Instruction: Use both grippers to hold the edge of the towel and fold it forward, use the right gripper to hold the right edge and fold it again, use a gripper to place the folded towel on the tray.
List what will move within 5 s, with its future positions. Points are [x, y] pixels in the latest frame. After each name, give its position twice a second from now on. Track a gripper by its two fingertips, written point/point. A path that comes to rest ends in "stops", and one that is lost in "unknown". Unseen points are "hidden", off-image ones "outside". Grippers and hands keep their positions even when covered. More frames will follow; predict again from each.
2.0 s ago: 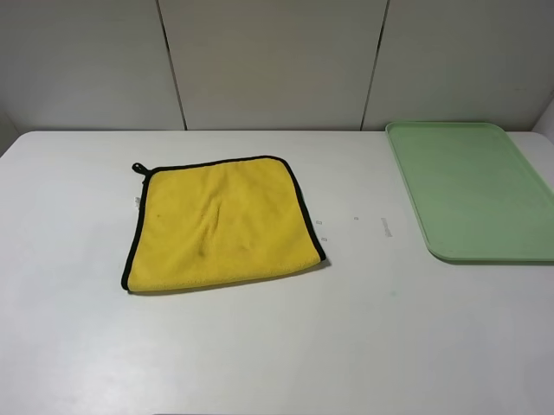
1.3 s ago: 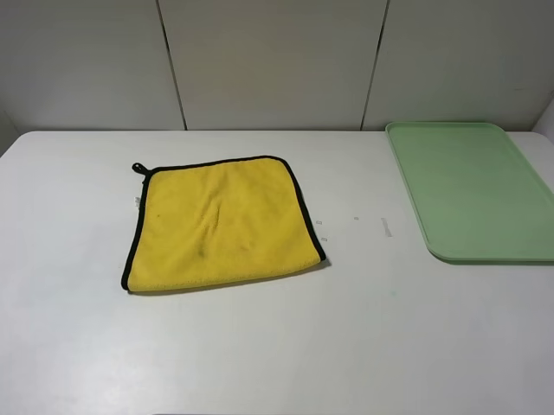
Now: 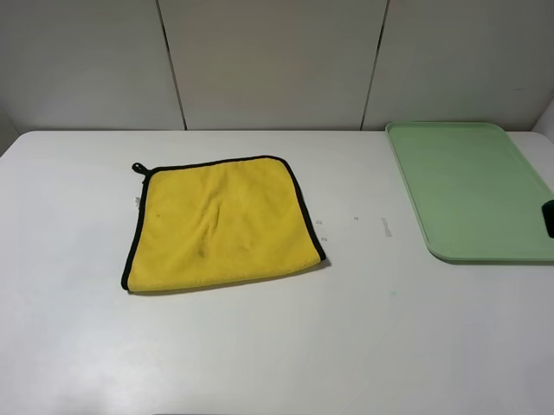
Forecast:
left gripper: outside [23, 227]/[0, 164] [85, 205]/[42, 177] [143, 221]/[113, 165] [171, 261]/[156, 206] [158, 280]/[151, 226] [144, 300]/[147, 246] [144, 307]/[149, 254] stops
right gripper: [543, 207]/[552, 143] [460, 221]/[488, 148] [395, 224]/[414, 155] [371, 245]/[377, 181] [366, 254]/[363, 190] [351, 261]/[350, 197] [335, 267]/[337, 204] [325, 271]/[327, 209] [318, 275]/[318, 215] [315, 281]/[313, 225] [300, 276]/[299, 229]

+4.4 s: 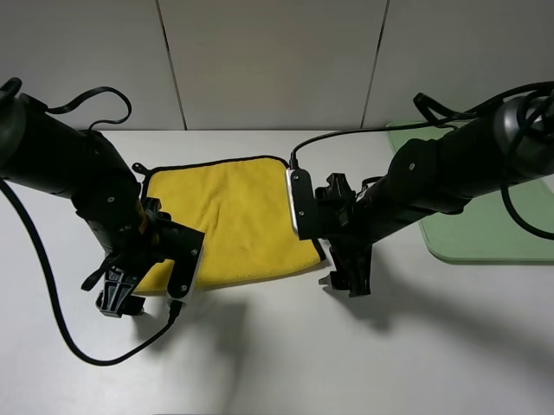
yellow towel with black trim: [222, 225] [222, 225] [222, 225] [222, 226] [221, 223] [221, 218] [220, 222] [218, 230] [215, 232] [201, 232] [199, 231]
left gripper: [144, 308]/[151, 255] [144, 307]/[151, 255] [147, 296]/[151, 264] [150, 285]/[151, 272] [144, 272]/[145, 265] [134, 257]/[134, 249] [123, 239]/[123, 230] [112, 218]/[112, 210] [118, 208]/[119, 201] [113, 204]/[114, 197] [117, 205]/[117, 197]
right gripper: [319, 282]/[317, 225] [300, 277]/[299, 225] [300, 274]/[299, 241] [300, 271]/[300, 256] [299, 261]/[299, 253] [298, 248]/[298, 240] [299, 233]/[300, 225] [303, 218]/[304, 210] [296, 203]/[298, 195] [283, 199]/[284, 191] [280, 194]/[281, 187]

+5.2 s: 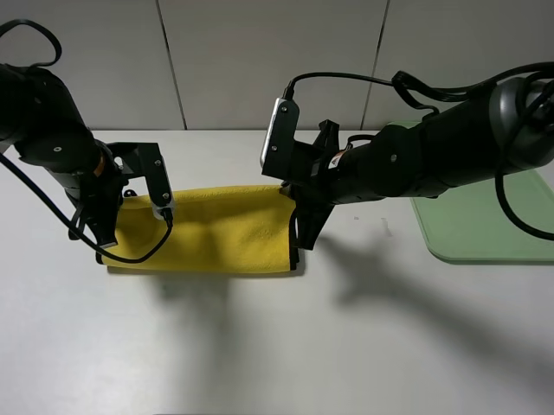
left gripper: [120, 207]/[120, 198] [118, 222]/[120, 183] [125, 227]/[120, 174] [124, 228]/[119, 173] [105, 221]/[95, 172] [61, 207]/[42, 173] outside outside outside outside outside
right gripper: [280, 192]/[281, 185] [276, 213]/[281, 173] [273, 216]/[281, 166] [273, 216]/[281, 166] [273, 214]/[282, 164] [272, 213]/[282, 163] [272, 212]/[283, 163] [272, 212]/[284, 163] [272, 210]/[286, 163] [271, 207]/[290, 168] [270, 199]/[294, 184]

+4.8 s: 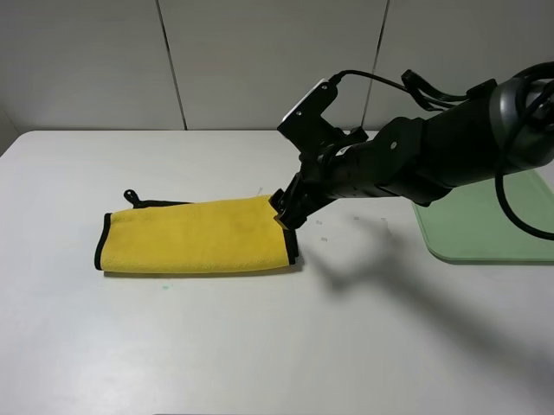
yellow towel with black trim: [198, 236] [198, 236] [198, 236] [198, 236] [198, 236] [198, 236] [198, 236] [199, 236] [198, 238] [202, 242] [245, 234]
right gripper: [270, 202]/[295, 175] [271, 195]/[293, 198] [280, 214]/[297, 222] [281, 224]/[296, 234] [273, 221]/[291, 233] [263, 222]/[283, 234] [246, 235]/[269, 243] [241, 237]/[260, 243] [233, 231]/[243, 236] [237, 233]/[243, 237] [283, 209]/[288, 214]

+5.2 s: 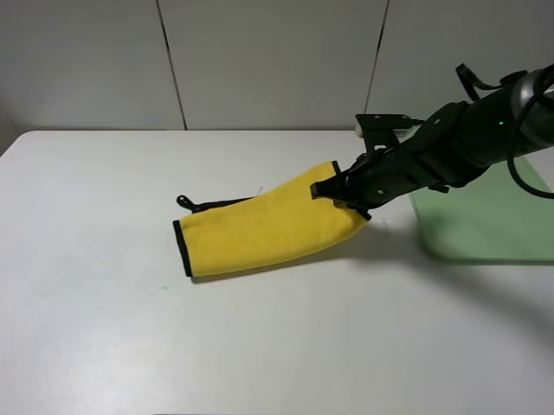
yellow towel with black trim: [273, 226] [293, 215] [313, 205] [332, 195] [324, 199] [314, 204] [306, 209] stops
right gripper: [311, 190]/[316, 195] [321, 173]/[326, 178] [331, 156]/[336, 161] [341, 139]/[346, 144] [325, 150]/[330, 154] [308, 161]/[313, 166] [292, 170]/[300, 175] [286, 163]/[306, 171] [299, 159]/[321, 169] [316, 178]/[336, 189] [311, 195]/[332, 208]

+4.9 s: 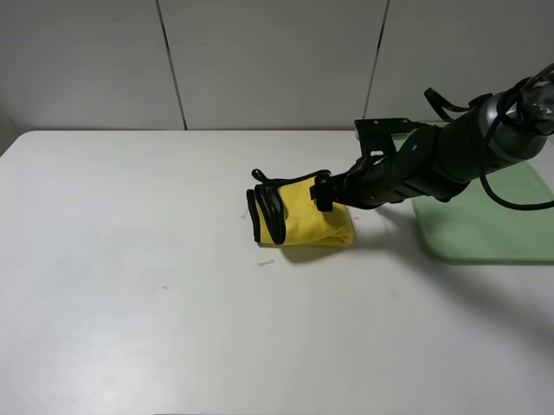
yellow towel with black trim: [303, 211] [305, 212] [309, 213] [317, 204] [375, 180] [459, 171] [494, 184] [495, 192] [497, 201] stops
right gripper: [311, 192]/[332, 206] [308, 202]/[323, 212] [303, 199]/[310, 206] [312, 184]/[318, 190] [372, 150]/[378, 156] [459, 134]/[465, 140] [495, 143]/[500, 149] [492, 147]/[493, 159] [490, 152]/[486, 169] [512, 143]/[524, 148] [530, 121]/[549, 130]

